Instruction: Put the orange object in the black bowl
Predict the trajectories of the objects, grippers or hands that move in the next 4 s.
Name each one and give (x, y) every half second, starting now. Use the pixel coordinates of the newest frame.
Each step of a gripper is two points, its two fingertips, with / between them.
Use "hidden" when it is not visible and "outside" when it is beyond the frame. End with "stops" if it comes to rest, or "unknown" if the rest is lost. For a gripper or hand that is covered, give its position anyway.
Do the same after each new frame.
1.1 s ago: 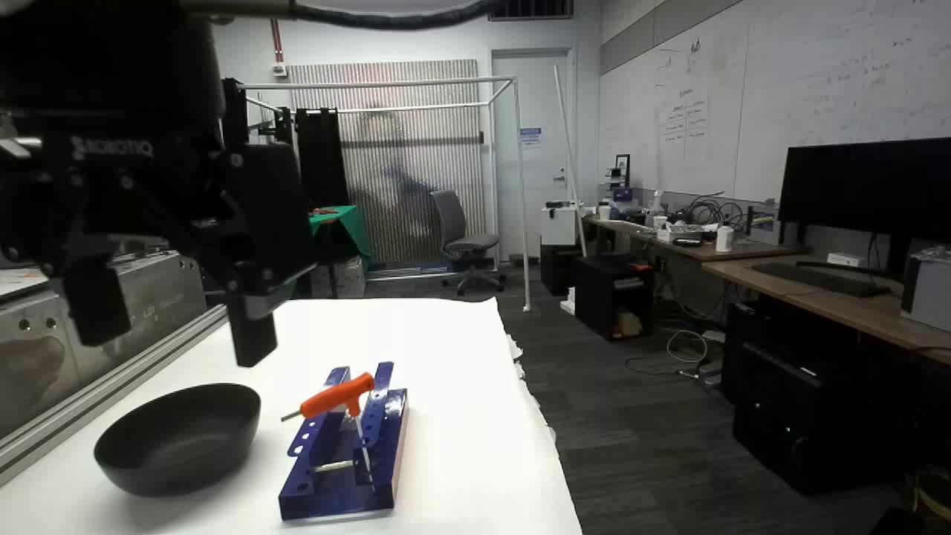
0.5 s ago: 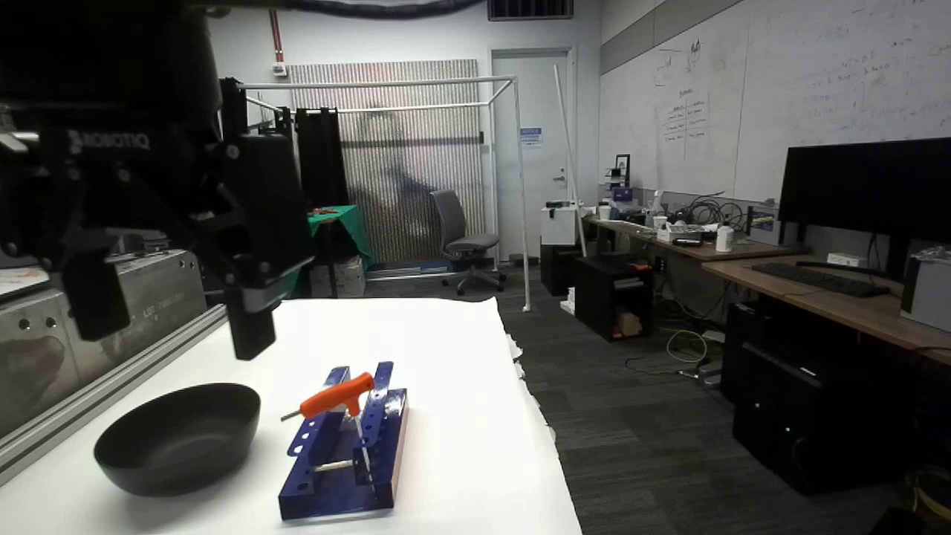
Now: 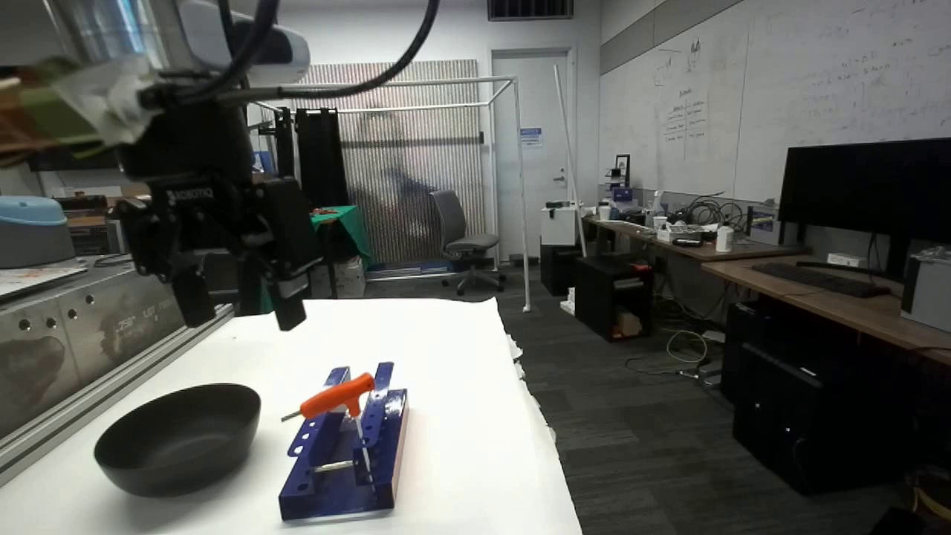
orange T-handle hex key: (340, 406) (340, 406) (340, 406) (335, 395) (321, 363) (253, 295) (185, 338) (143, 420) (107, 484)
gripper: (290, 324)/(203, 322) (330, 371)/(278, 366) (359, 404)/(316, 392) (367, 407)/(346, 400) (353, 393)/(343, 390) (267, 264)/(257, 261) (203, 336)/(195, 326) (165, 416)/(157, 405) (193, 416)/(160, 388)

